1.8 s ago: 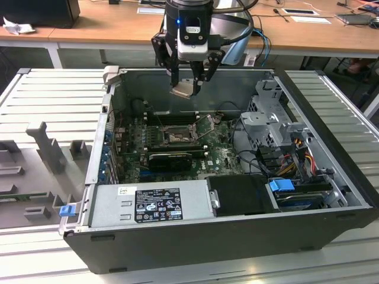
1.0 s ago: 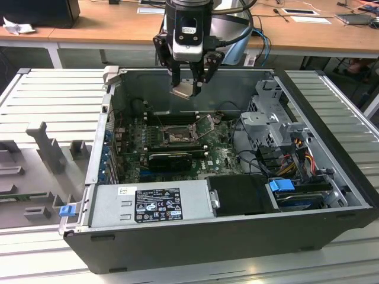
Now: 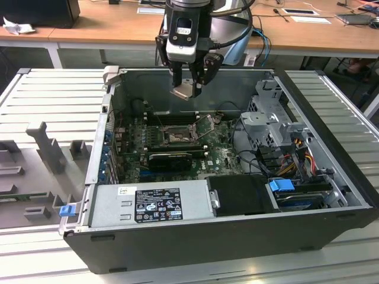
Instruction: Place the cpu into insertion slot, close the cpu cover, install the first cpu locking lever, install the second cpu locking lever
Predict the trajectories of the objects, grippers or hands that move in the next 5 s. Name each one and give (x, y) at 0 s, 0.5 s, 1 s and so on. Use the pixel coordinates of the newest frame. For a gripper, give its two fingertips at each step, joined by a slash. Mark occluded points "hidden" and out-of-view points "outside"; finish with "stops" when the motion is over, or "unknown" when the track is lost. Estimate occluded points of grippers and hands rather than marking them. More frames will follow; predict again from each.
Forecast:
square silver CPU: (184, 91) (184, 92) (184, 93) (185, 94) (185, 95) (185, 95) (185, 95) (185, 96) (185, 97) stops
gripper: (195, 97)/(179, 88) (195, 99)/(179, 90) (195, 100)/(180, 91) (195, 101)/(181, 91) (194, 101)/(182, 91) (194, 102)/(183, 91) (194, 102)/(183, 91) (194, 103)/(184, 91) (194, 103)/(185, 92) stops

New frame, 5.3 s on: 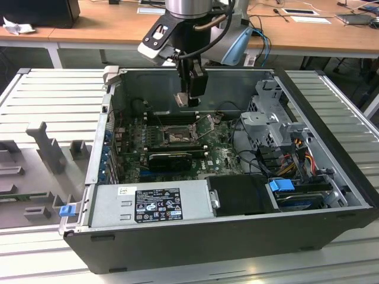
square silver CPU: (185, 99) (185, 100) (185, 100) (185, 102) (185, 105) (185, 108) (185, 112) (184, 116) (184, 118) (184, 120) (183, 123)
gripper: (192, 107)/(187, 95) (192, 108)/(187, 95) (192, 108)/(187, 96) (191, 109)/(188, 97) (191, 113)/(187, 101) (190, 117)/(188, 105) (189, 122)/(187, 109) (189, 125)/(187, 112) (188, 126)/(187, 114) (188, 128)/(186, 115) (187, 131)/(186, 119)

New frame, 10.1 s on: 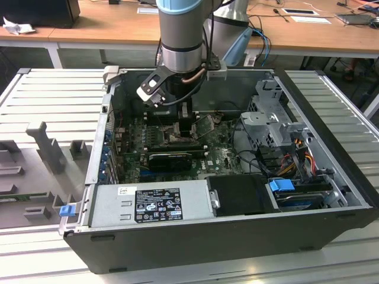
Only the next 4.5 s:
square silver CPU: (181, 129) (180, 131) (178, 132) stops
metal CPU socket cover: (204, 127) (201, 125) (195, 124) stops
gripper: (185, 137)/(184, 125) (184, 139)/(182, 127) (181, 140)/(179, 127) stops

